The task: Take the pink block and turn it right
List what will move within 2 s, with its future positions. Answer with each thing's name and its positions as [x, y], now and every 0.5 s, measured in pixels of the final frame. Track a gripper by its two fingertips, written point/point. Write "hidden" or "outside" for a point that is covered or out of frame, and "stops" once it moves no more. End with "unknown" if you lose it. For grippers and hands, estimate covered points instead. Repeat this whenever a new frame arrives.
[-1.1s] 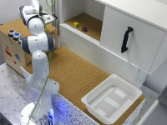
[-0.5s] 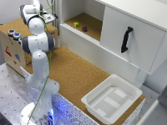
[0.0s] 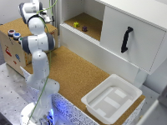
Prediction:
gripper: [41, 26]/[38, 27] [42, 27]/[39, 26] [45, 28]/[42, 27] [45, 27]/[43, 26] [47, 25]/[41, 23]

